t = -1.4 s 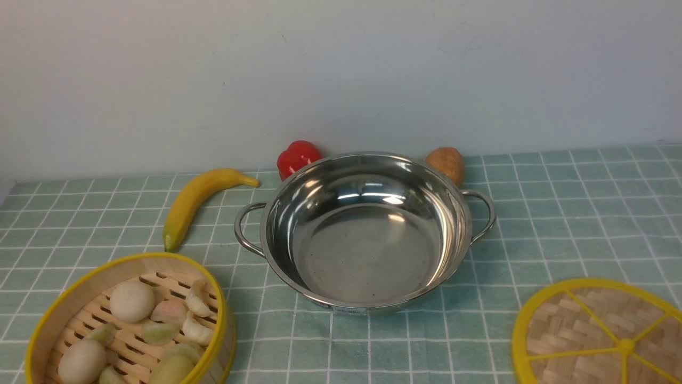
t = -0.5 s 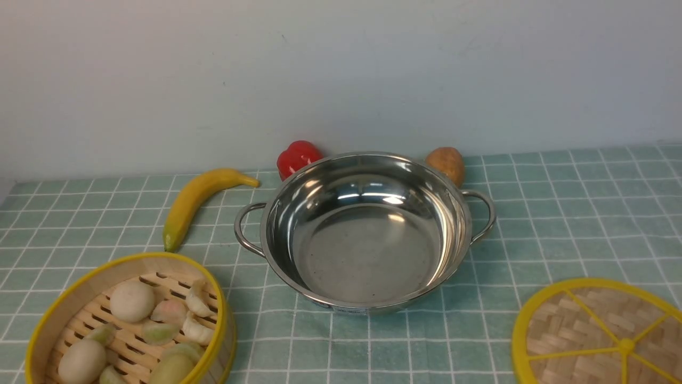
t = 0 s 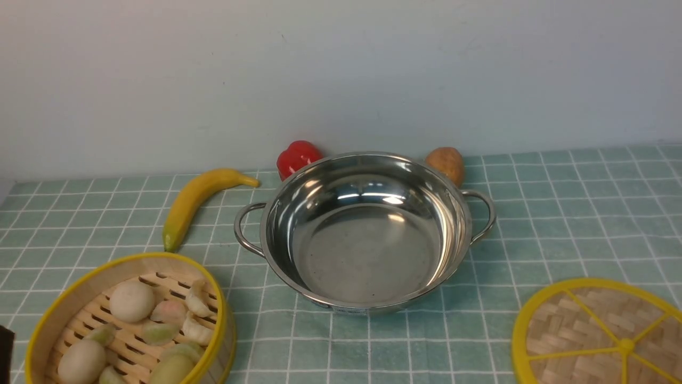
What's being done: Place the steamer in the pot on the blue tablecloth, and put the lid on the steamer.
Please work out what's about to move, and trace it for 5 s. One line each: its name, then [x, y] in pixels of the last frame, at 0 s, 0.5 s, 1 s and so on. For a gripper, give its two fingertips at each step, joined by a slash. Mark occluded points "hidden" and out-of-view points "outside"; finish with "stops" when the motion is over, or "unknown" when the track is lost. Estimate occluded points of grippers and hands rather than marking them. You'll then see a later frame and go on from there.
yellow-rimmed bamboo steamer with food: [130, 336] [130, 336] [130, 336] [130, 336] [130, 336] [130, 336] [130, 335] [128, 333] [128, 333] [113, 325] [162, 211]
robot's left gripper: outside/[4, 334] outside outside outside [106, 373]/outside outside outside outside outside outside [173, 292]/[173, 295]

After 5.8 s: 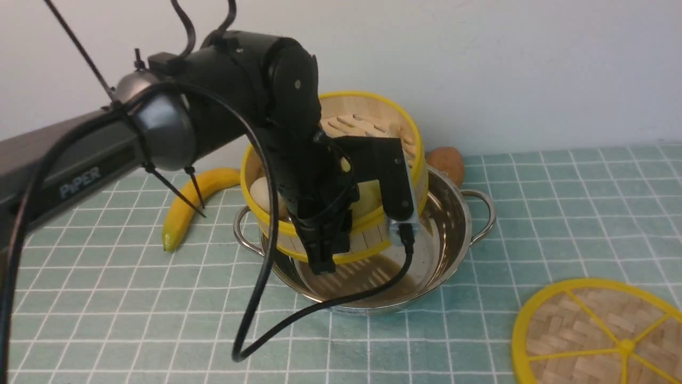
yellow-rimmed bamboo steamer with food: [335, 179] [353, 221] [363, 226] stops
robot's left gripper: [341, 243]/[341, 245] [358, 276]/[358, 278] [369, 277]/[371, 290] [355, 149]/[369, 183] outside outside [5, 327]/[28, 330] outside outside stops

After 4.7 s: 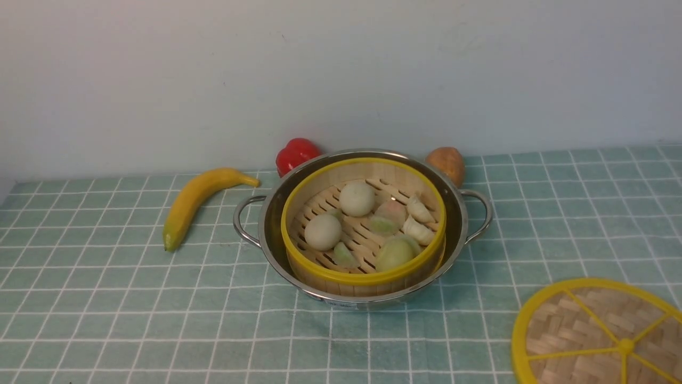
yellow-rimmed woven bamboo lid: [618, 351] [618, 351] [618, 351] [618, 351] [618, 351] [618, 351] [617, 350] [604, 318] [552, 204] [435, 164] [394, 186]
robot's right gripper: outside outside outside outside [612, 333]/[633, 327] [624, 347]/[646, 340] [618, 357]/[639, 349] [610, 315]/[624, 311] [570, 176]/[583, 171] [424, 144]/[433, 136] [372, 178]/[379, 168]

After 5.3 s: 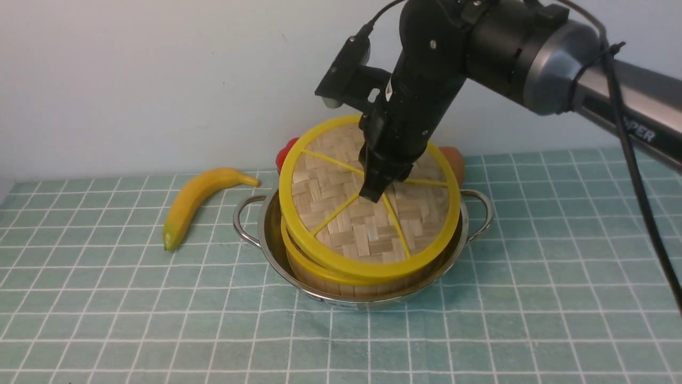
yellow-rimmed woven bamboo lid: [370, 198] [368, 201] [367, 204] [365, 210] [363, 213] stops
robot's right gripper: [374, 185]/[380, 175] [372, 190]/[378, 180] [368, 186]/[372, 175] [365, 194]/[369, 183] [360, 196]/[363, 185] [360, 193]/[363, 182] [358, 186]/[361, 175] [356, 193]/[358, 182] [351, 187]/[361, 151] [405, 23]/[412, 15] outside

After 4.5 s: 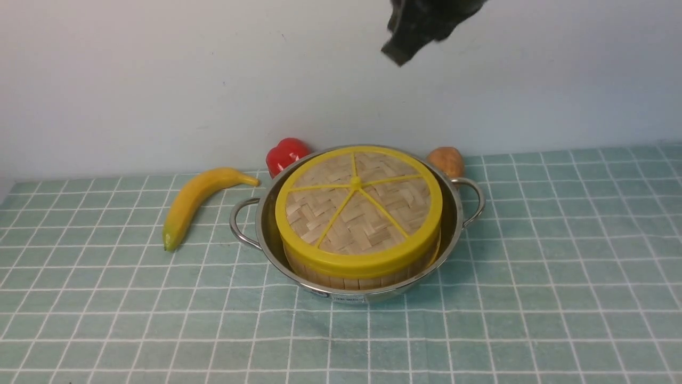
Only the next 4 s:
robot's right gripper: [405, 23]/[412, 15] outside [668, 145]/[672, 143] outside outside outside outside stops

